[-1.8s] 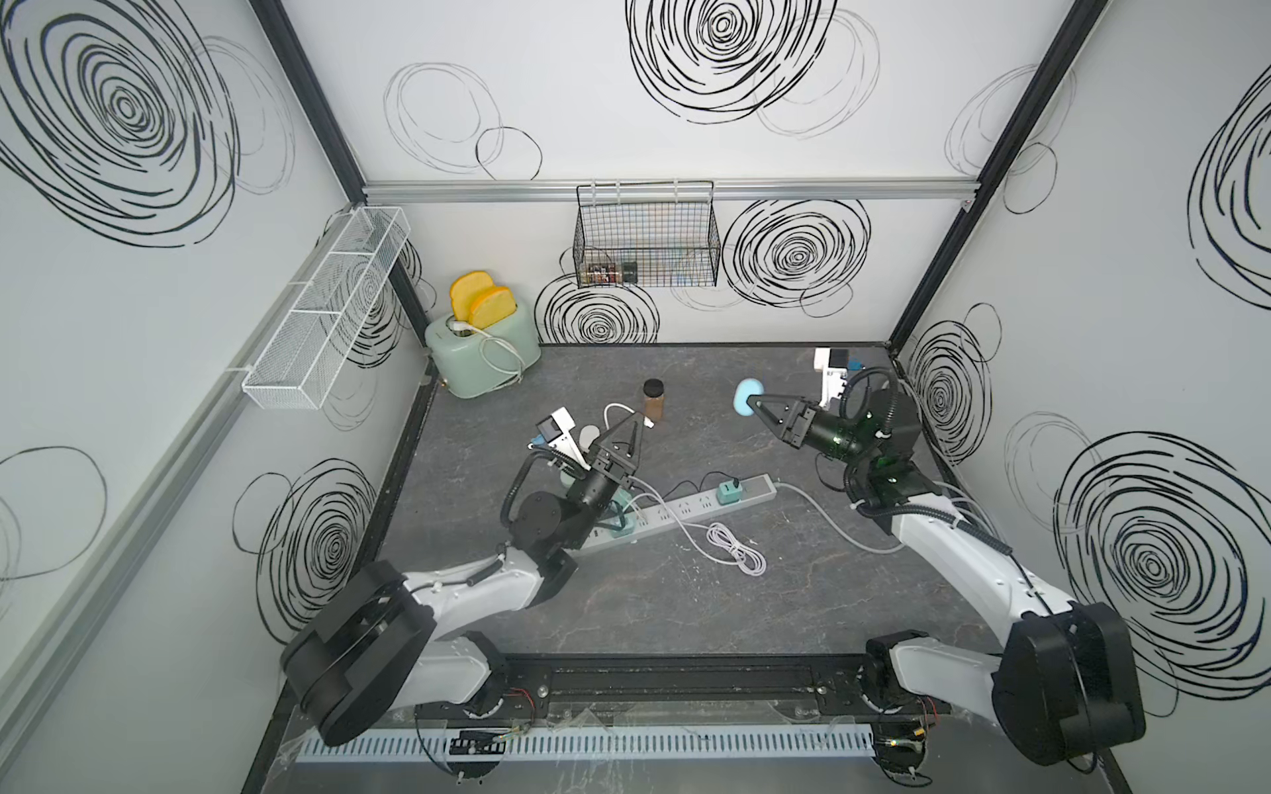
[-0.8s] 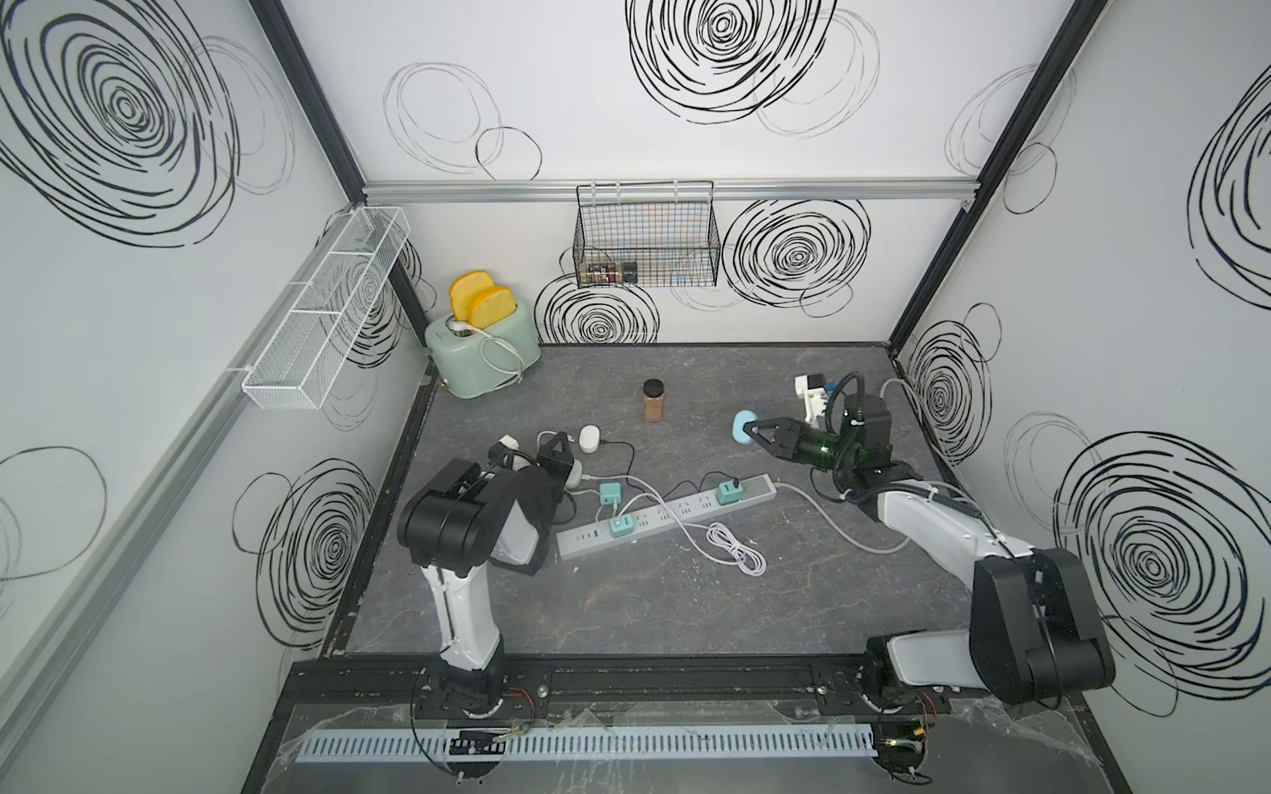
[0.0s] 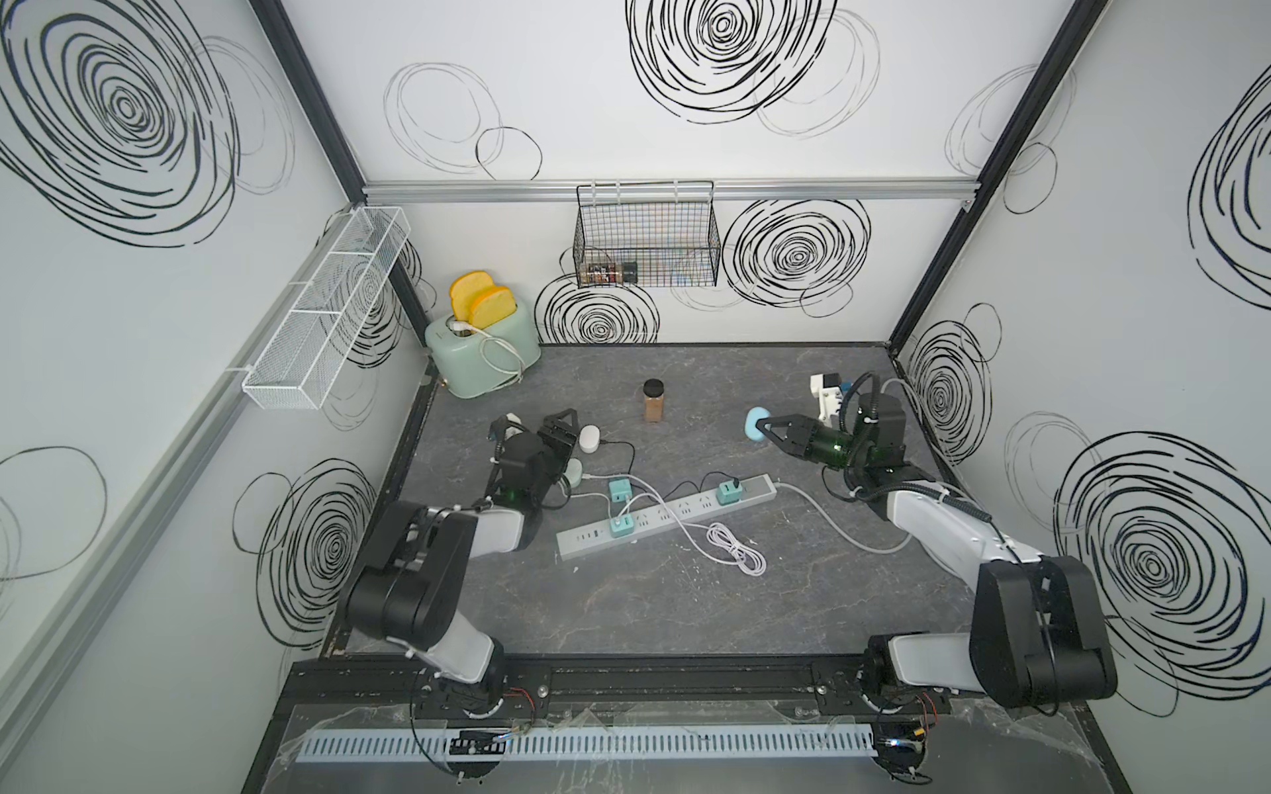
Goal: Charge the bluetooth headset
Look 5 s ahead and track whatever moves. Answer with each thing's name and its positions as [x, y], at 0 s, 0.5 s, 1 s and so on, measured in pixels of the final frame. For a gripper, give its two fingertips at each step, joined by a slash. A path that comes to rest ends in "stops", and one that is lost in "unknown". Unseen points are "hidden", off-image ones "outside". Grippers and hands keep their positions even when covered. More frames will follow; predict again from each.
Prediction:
left gripper: [572, 409]/[578, 415] [556, 400]/[560, 407] [556, 414]/[559, 421] [561, 434]/[565, 439] [558, 428]/[562, 434] [556, 423]/[560, 431] [553, 425]/[557, 432] [551, 427]/[555, 433] [550, 426]/[554, 432] [550, 422]/[554, 430] [568, 420]/[571, 428]

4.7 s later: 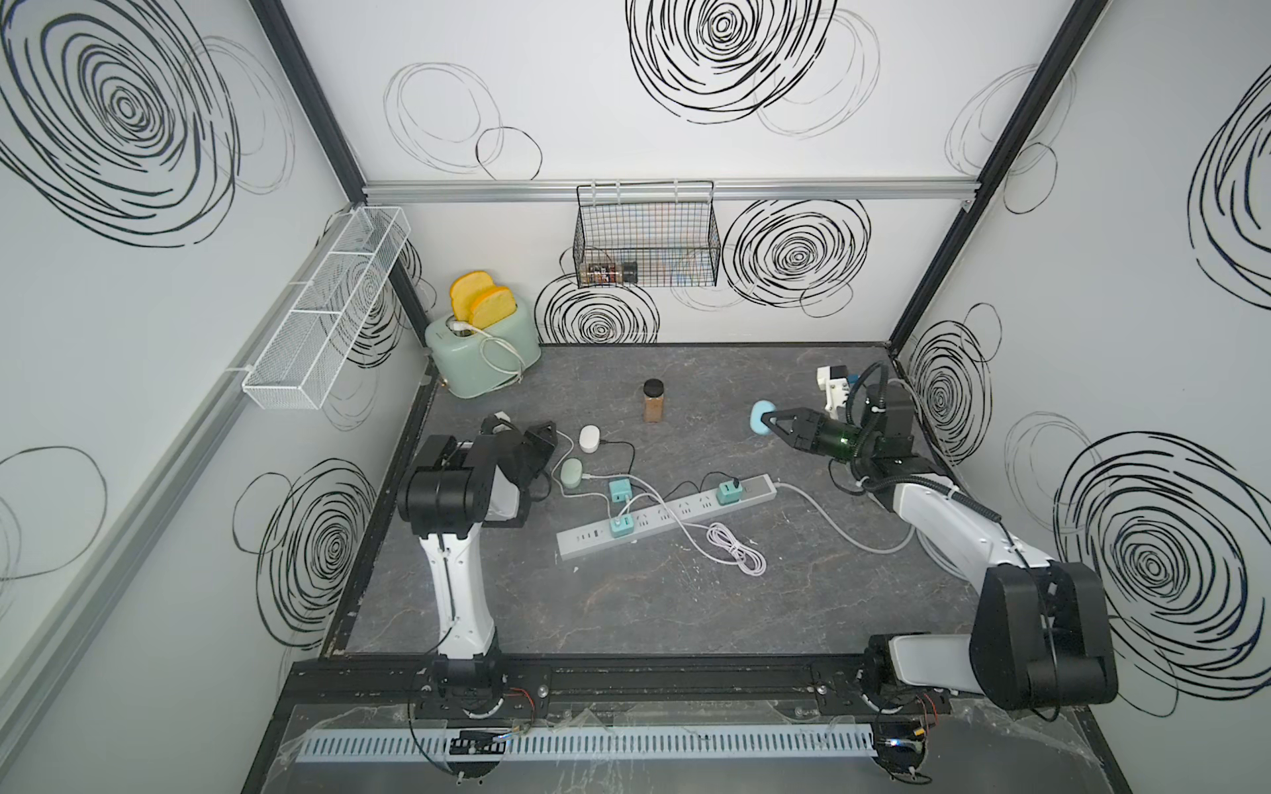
light blue earbud case: [763, 417] [749, 424] [736, 431] [731, 435] [727, 443] [715, 463] [712, 469] [705, 472] stops
white charging cable: [570, 478] [583, 478] [597, 477] [612, 480] [628, 485] [635, 488] stops
left gripper: [550, 421]/[554, 429] [583, 419]/[585, 426] [616, 418]/[617, 424] [652, 435]/[651, 441] [681, 462]/[679, 468] [690, 473]/[688, 479] stops
right gripper: [765, 413]/[767, 425] [751, 421]/[753, 433] [738, 429]/[740, 440] [733, 433]/[735, 445] [730, 442]/[731, 454] [721, 463]/[719, 474] [719, 469]/[716, 481] [714, 472]/[709, 484] stops

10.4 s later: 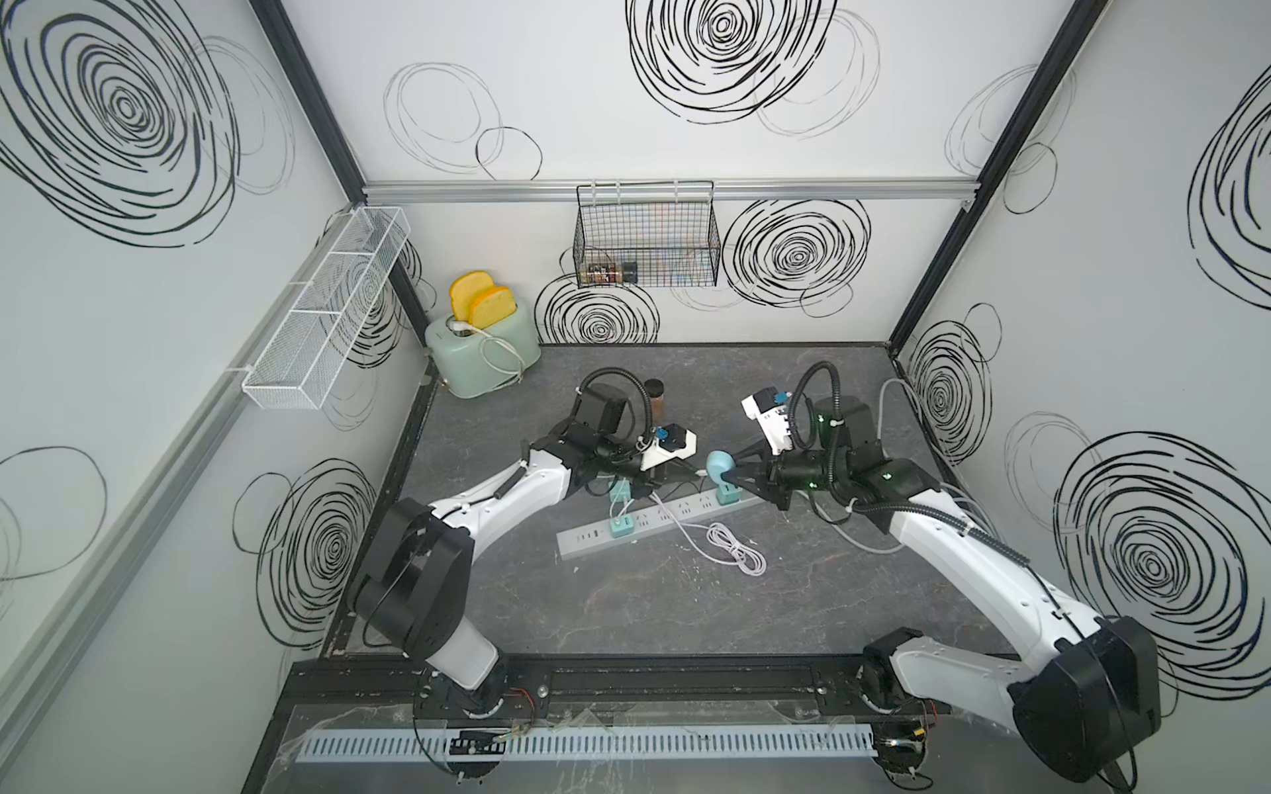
light blue earbud case: [719, 466] [711, 470] [699, 470] [701, 463] [771, 411] [802, 403] [795, 423] [780, 453] stops
white charging cable: [651, 484] [648, 484] [641, 486] [645, 481] [681, 421] [705, 417] [703, 424] [696, 443] stops
left gripper: [697, 472]/[695, 478] [692, 476]/[690, 482] [684, 479]/[682, 485] [688, 468]/[686, 474] [643, 390]/[650, 406] [621, 393]/[616, 416] [618, 425]/[612, 448] [605, 423]/[601, 447] [600, 438]/[590, 460] [634, 466]/[620, 488] [645, 480]/[632, 499]
right gripper: [727, 464]/[723, 478] [720, 468]/[715, 482] [708, 468]/[703, 482] [711, 461]/[705, 475] [774, 410]/[772, 421] [803, 403]/[801, 413] [795, 420]/[793, 430] [781, 441]/[787, 457] [787, 448]/[798, 468] stops

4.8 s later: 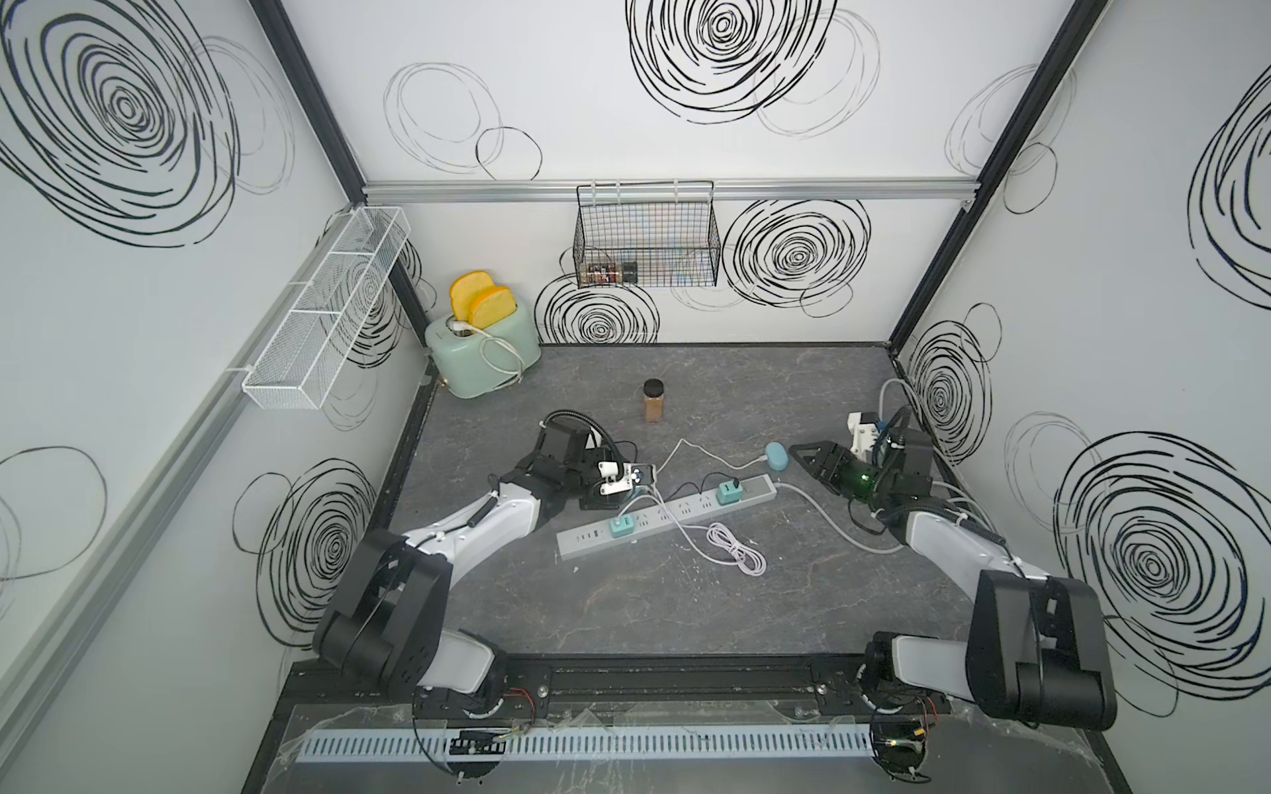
teal charger plug: hidden hidden hidden hidden hidden hidden [647, 427] [672, 425] [686, 429] [697, 435] [708, 441]
left gripper: [645, 478]/[632, 498] [644, 481]/[632, 500] [649, 484]/[638, 500] [654, 482]/[645, 498] [654, 475]/[647, 491] [651, 453]/[650, 468] [649, 419]/[659, 433] [673, 418]/[685, 431] [689, 422]/[700, 435] [700, 427]/[710, 441] [707, 433]/[717, 447]
right gripper: [790, 447]/[804, 468] [796, 447]/[810, 468] [805, 448]/[819, 470] [811, 449]/[825, 470] [813, 449]/[827, 470] [793, 444]/[807, 468] [746, 438]/[762, 465] [711, 436]/[730, 463] [699, 433]/[713, 457] stops

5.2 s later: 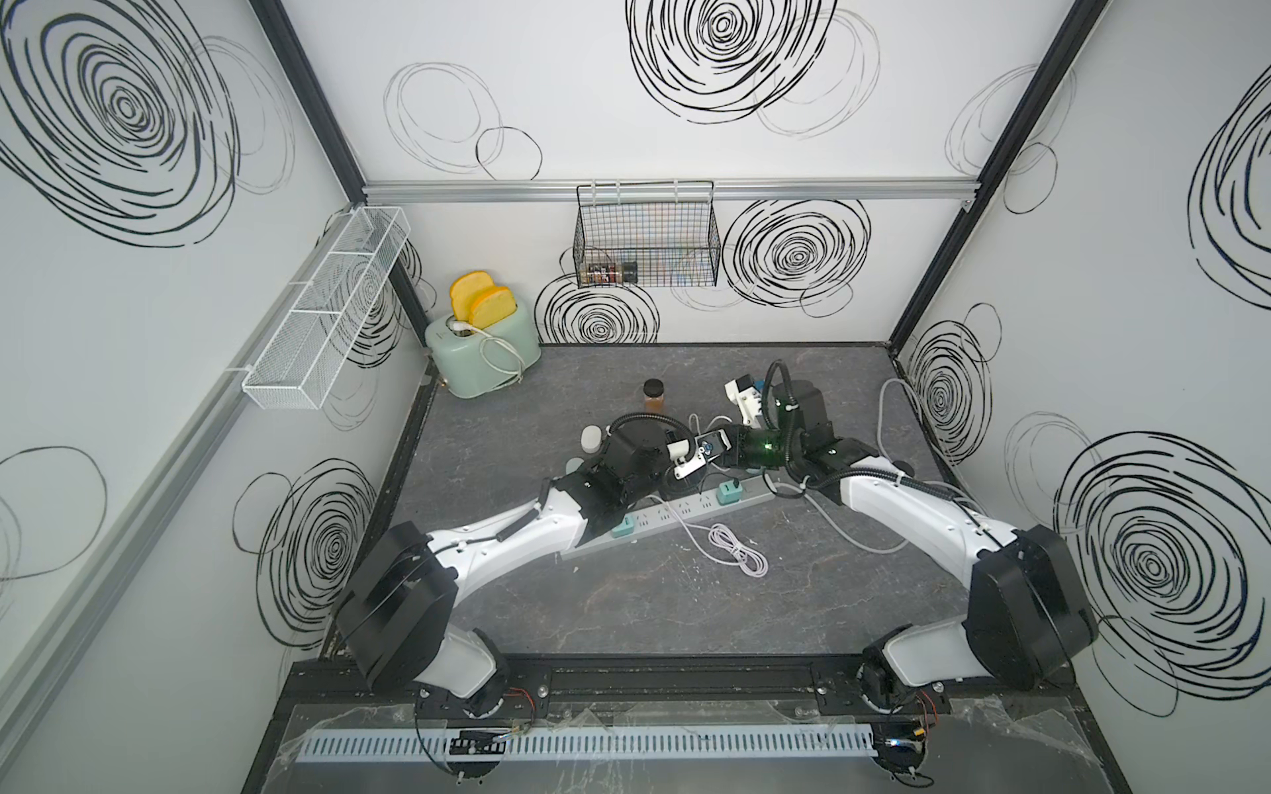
teal charger plug: [711, 443] [713, 439] [692, 457] [693, 485] [696, 499] [693, 502] [685, 494] stops
white charging cable: [707, 427] [709, 414] [698, 432] [682, 465] [669, 482] [661, 482] [653, 480] stops
left gripper: [709, 435]/[719, 449] [644, 430]/[644, 452] [603, 442]/[598, 466] [602, 458]/[594, 480] [604, 463]/[596, 482] [604, 464]/[598, 482] [604, 464]/[598, 482] [606, 466]/[598, 484] [607, 473]/[599, 490] stops
right gripper: [707, 433]/[709, 453] [707, 429]/[712, 446] [690, 451]/[691, 466] [694, 479]/[690, 494] [699, 493]/[694, 509] [697, 496]/[691, 512] [691, 490]/[685, 506] [691, 492]/[685, 508] stops

